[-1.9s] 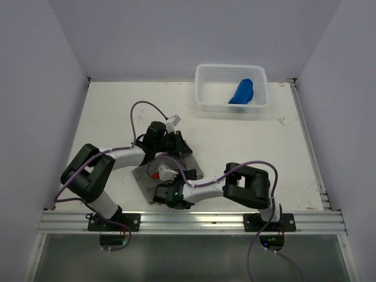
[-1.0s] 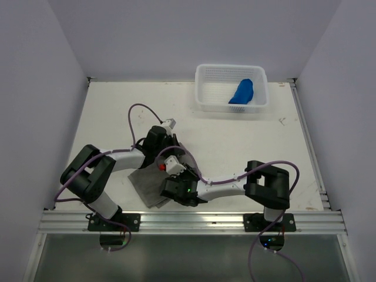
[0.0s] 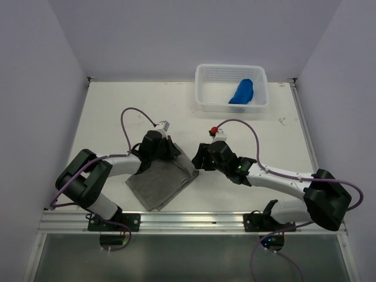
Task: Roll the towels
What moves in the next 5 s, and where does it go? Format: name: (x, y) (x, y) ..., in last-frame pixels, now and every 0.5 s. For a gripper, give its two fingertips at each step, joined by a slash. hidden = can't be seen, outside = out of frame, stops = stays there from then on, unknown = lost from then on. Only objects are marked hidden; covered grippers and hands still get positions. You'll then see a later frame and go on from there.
robot's left gripper: (179, 152)/(179, 152) (179, 153)/(179, 153) (177, 154)/(177, 154) (178, 150)/(178, 150) (180, 142)/(180, 142) (185, 142)/(185, 142) (184, 161)/(184, 161) (183, 161)/(183, 161) (183, 161)/(183, 161) (183, 161)/(183, 161) (188, 136)/(188, 136)
robot's right gripper: (192, 161)/(202, 161) (189, 169)/(197, 170) (190, 172)/(193, 173) (192, 173)/(192, 173) (199, 172)/(199, 172) (194, 177)/(195, 177) (194, 179)/(194, 179) (194, 171)/(207, 166) (189, 172)/(203, 172) (190, 177)/(195, 177) (192, 176)/(195, 175)

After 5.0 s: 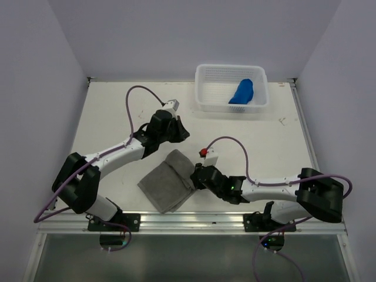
gray towel: (169, 182) (173, 173) (174, 173) (175, 174) (174, 175) (174, 176) (173, 176) (171, 176) (182, 167) (182, 171) (181, 172)
robot's left gripper: (189, 134)/(189, 134) (192, 138)/(192, 138) (193, 150)/(193, 150) (188, 158)/(188, 158) (186, 159)/(186, 159) (185, 159)/(185, 159) (184, 159)/(184, 159) (182, 144)/(182, 144) (183, 144)/(183, 144) (189, 149)/(189, 149) (185, 160)/(185, 160)
robot's right gripper: (192, 176)/(195, 175) (197, 170)/(200, 169) (190, 174)/(192, 172) (186, 177)/(194, 172) (187, 177)/(203, 172) (187, 175)/(200, 175) (189, 176)/(192, 176) (188, 177)/(191, 176) (193, 175)/(197, 173) (187, 179)/(190, 178) (186, 181)/(193, 177)

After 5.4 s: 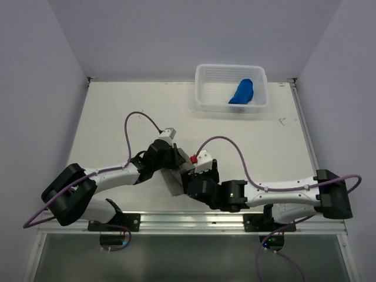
gray towel: (180, 173) (179, 173) (177, 173) (182, 170) (184, 169) (183, 171) (182, 172) (181, 173) (179, 174) (176, 175) (175, 162)
robot's left gripper: (184, 160)/(184, 160) (183, 161)/(183, 161) (182, 161)/(182, 161) (181, 157)/(181, 157) (179, 150)/(179, 150) (179, 150)/(179, 150) (174, 158)/(174, 158) (172, 159)/(172, 159) (170, 161)/(170, 161) (169, 162)/(169, 162) (161, 126)/(161, 126)
robot's right gripper: (184, 176)/(203, 169) (184, 177)/(201, 175) (184, 179)/(190, 178) (190, 175)/(193, 174) (192, 176)/(195, 174) (185, 180)/(189, 176) (178, 183)/(191, 174) (176, 174)/(195, 167) (173, 184)/(190, 176) (174, 188)/(186, 181) (176, 184)/(184, 180)

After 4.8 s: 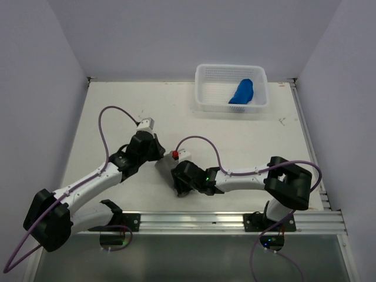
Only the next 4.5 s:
gray towel: (173, 175) (178, 138) (196, 112) (213, 89) stops
robot's left gripper: (164, 149)/(164, 149) (150, 98)/(150, 98) (147, 121)/(148, 121) (149, 123)/(150, 123) (150, 123)/(151, 123) (149, 122)/(151, 122) (147, 121)/(151, 121) (126, 117)/(142, 116) (121, 117)/(138, 115) (122, 119)/(141, 117)
robot's right gripper: (176, 185)/(183, 182) (178, 149)/(186, 147) (205, 81)/(213, 83) (209, 97)/(216, 99) (209, 100)/(220, 103) (208, 95)/(224, 100) (215, 80)/(233, 84) (218, 113)/(239, 111) (229, 142)/(250, 142) (232, 139)/(253, 141)

